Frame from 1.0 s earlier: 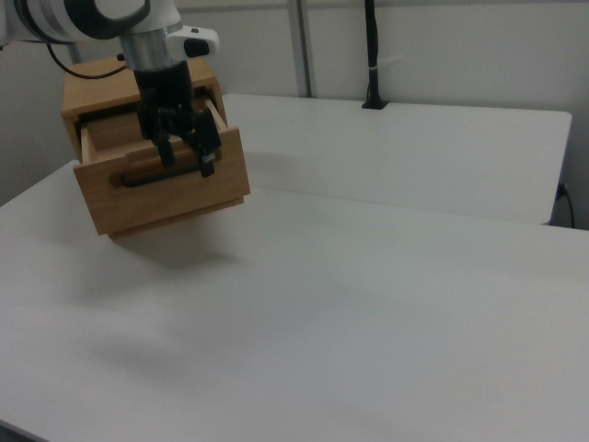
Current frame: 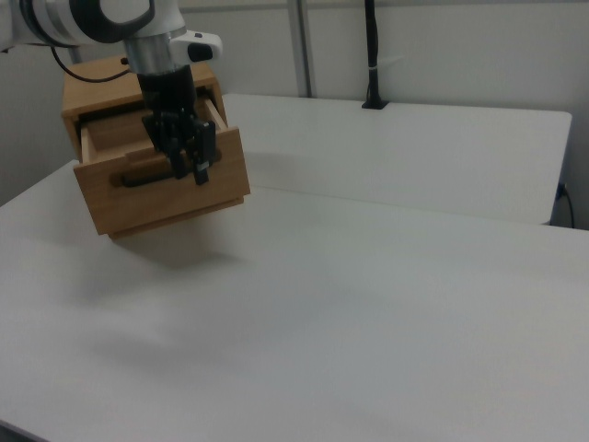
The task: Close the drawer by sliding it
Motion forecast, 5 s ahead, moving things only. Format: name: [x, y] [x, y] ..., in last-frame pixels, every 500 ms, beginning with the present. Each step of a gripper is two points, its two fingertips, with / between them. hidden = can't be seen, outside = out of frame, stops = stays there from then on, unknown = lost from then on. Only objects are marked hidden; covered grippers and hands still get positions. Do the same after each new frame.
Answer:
wooden drawer with black handle: [158, 163] [158, 163] [157, 156] [154, 145] [151, 134] [149, 130] stops
gripper: [204, 183]/[183, 177] [185, 189]/[184, 189] [175, 203]/[173, 203] [172, 180]/[171, 180] [157, 156]/[156, 156] [152, 139]/[152, 139] [154, 138]/[153, 138] [184, 174]/[184, 174] [221, 206]/[220, 206] [195, 191]/[195, 191] [190, 192]/[176, 188]

